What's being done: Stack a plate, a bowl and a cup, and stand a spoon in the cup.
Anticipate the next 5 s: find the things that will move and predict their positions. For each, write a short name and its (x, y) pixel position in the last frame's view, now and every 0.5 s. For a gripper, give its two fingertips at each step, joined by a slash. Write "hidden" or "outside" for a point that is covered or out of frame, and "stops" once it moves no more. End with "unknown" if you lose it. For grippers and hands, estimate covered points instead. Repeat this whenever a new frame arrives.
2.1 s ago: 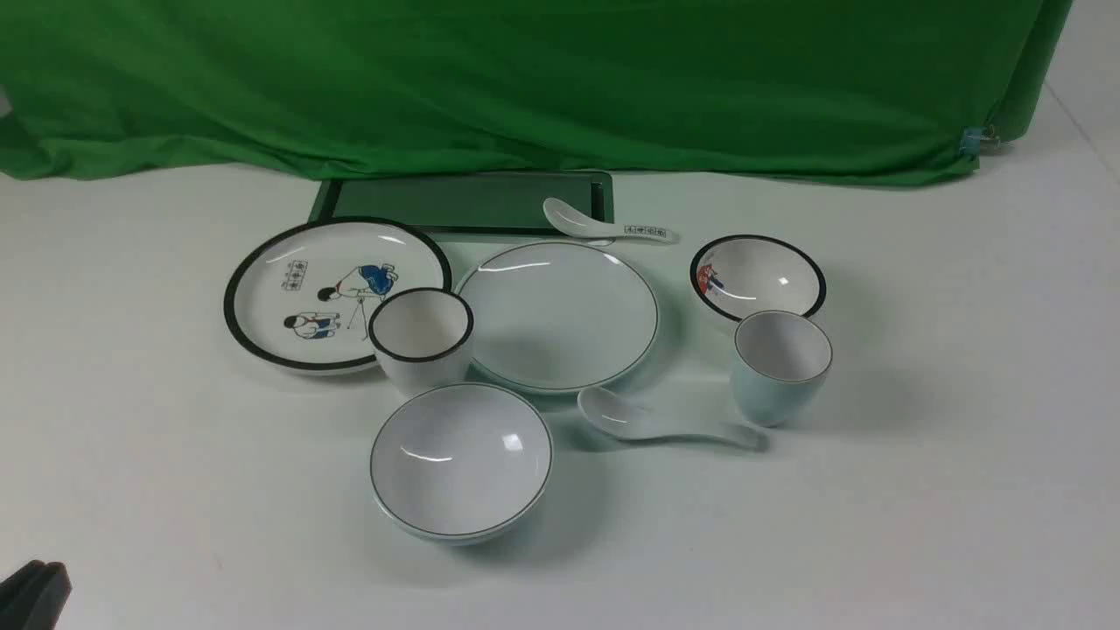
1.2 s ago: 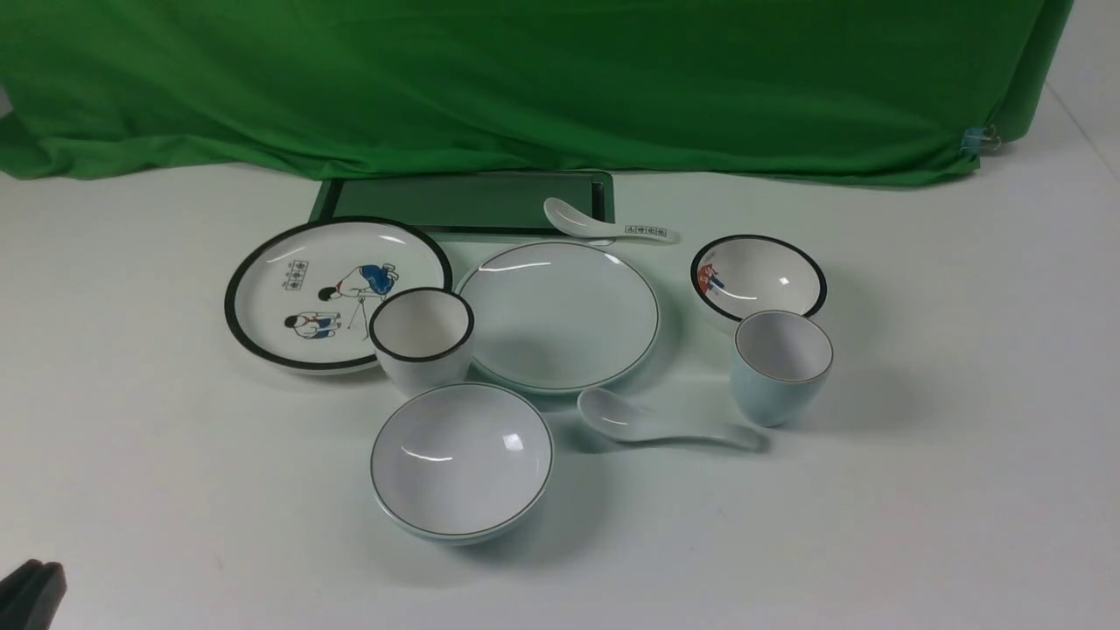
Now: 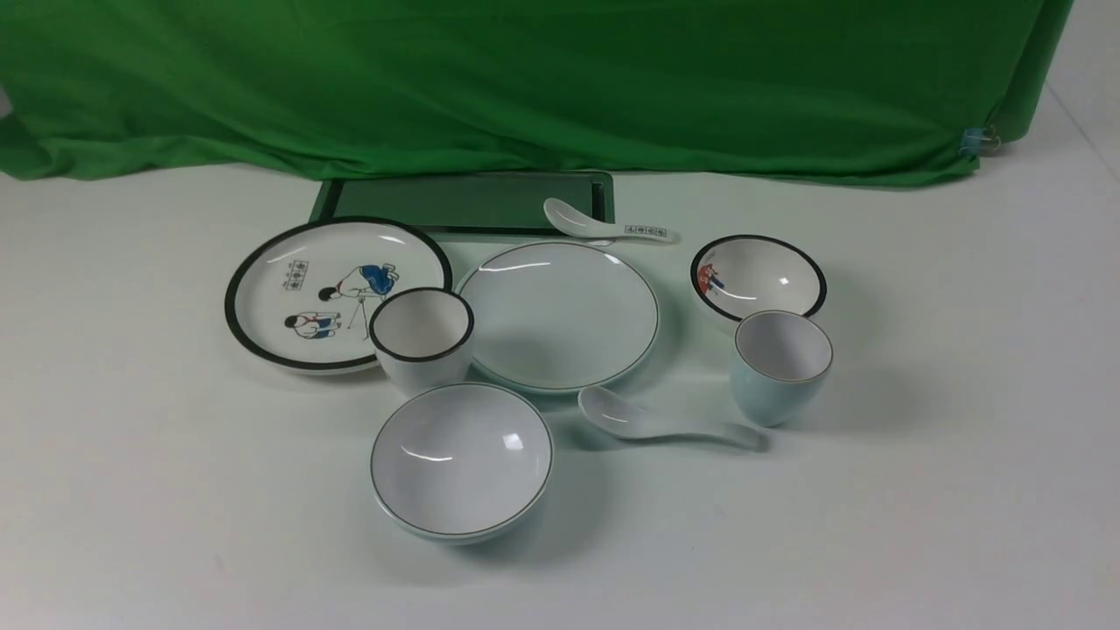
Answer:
pale blue bowl: (460, 464) (460, 464) (459, 464) (506, 383) (567, 247) (569, 287) (567, 280) (561, 287) (562, 290) (560, 290) (553, 294)
pale blue cup: (781, 367) (781, 367) (781, 367) (781, 367) (781, 367) (781, 367) (781, 367) (715, 326) (596, 248) (573, 262) (561, 279)
robot's left gripper: outside (246, 385)/(249, 386) (375, 452)/(443, 467) (450, 469)/(454, 470) (509, 218)/(512, 219) (517, 258)/(524, 261) (448, 186)/(501, 216) outside (129, 306)/(129, 307) (64, 454)/(64, 454) (73, 433)/(73, 433)
robot's right gripper: outside (1004, 420)/(1006, 419) (842, 419)/(844, 417) (841, 421)/(846, 418) (841, 424)/(848, 418) (829, 354)/(880, 331) (780, 339)/(825, 324) (788, 327)/(797, 323) (604, 202)/(612, 197) (603, 246)/(611, 242) (583, 264)/(591, 259)

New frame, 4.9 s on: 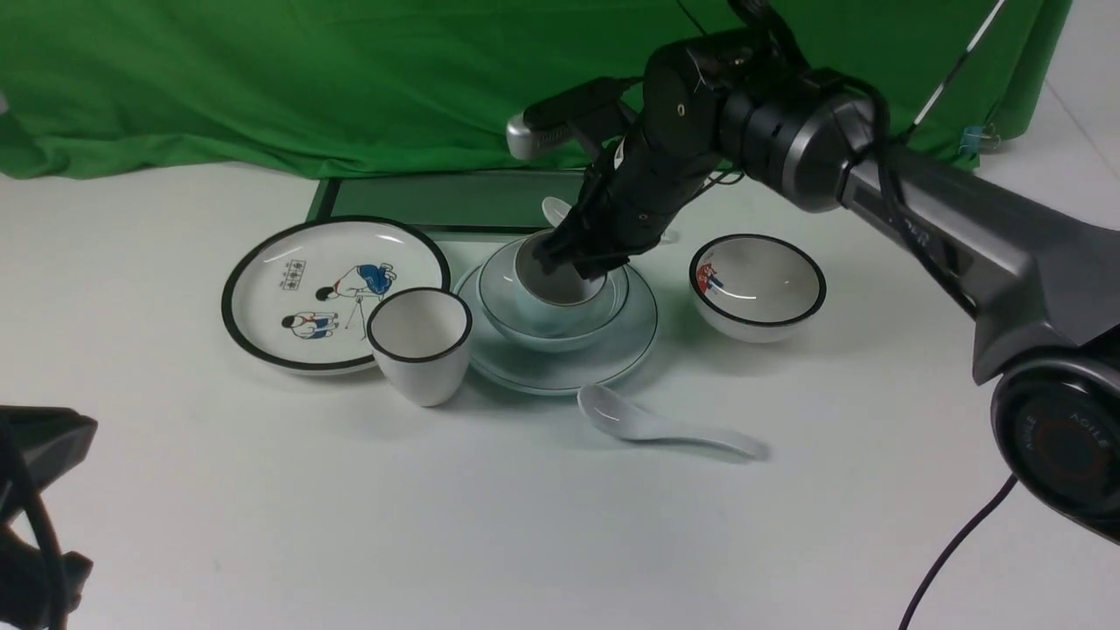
plain pale ceramic spoon: (669, 425) (669, 425) (656, 421) (644, 417) (641, 416) (652, 418) (676, 441) (703, 469) (707, 488) (629, 282) (558, 156)
robot's left gripper: (72, 433)/(72, 433) (78, 440)/(78, 440) (93, 426)/(93, 426) (130, 429)/(131, 429) (135, 419)/(135, 419) (136, 412)/(137, 412) (135, 415)/(137, 416) (137, 416)/(138, 417) (137, 416)/(139, 417) (140, 404)/(141, 404) (145, 402)/(146, 402)
robot's right gripper: (583, 265)/(591, 260) (580, 273)/(608, 257) (678, 340)/(710, 307) (737, 461)/(748, 451) (698, 395)/(709, 389) (607, 411)/(608, 410) (658, 436)/(660, 434) (729, 420)/(783, 412) (671, 442)/(717, 436) (619, 271)/(627, 267) (532, 123)/(541, 118)

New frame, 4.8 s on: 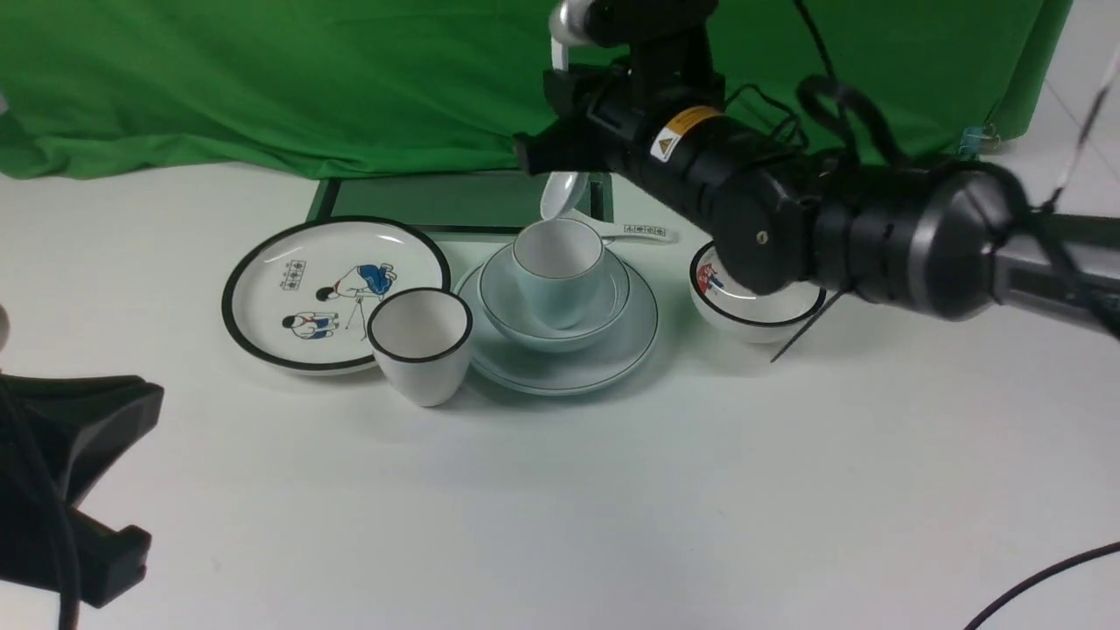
plain pale ceramic spoon: (563, 135) (551, 180) (541, 219) stops
robot's left gripper: (143, 400)/(144, 401) (145, 407)/(147, 407) (48, 400)/(49, 401) outside outside outside outside outside outside outside (61, 547)/(62, 547)
robot's right gripper: (555, 82)/(565, 79) (524, 164)/(545, 148) outside outside (1049, 595)/(1052, 592) outside/(1048, 628) outside outside outside stops

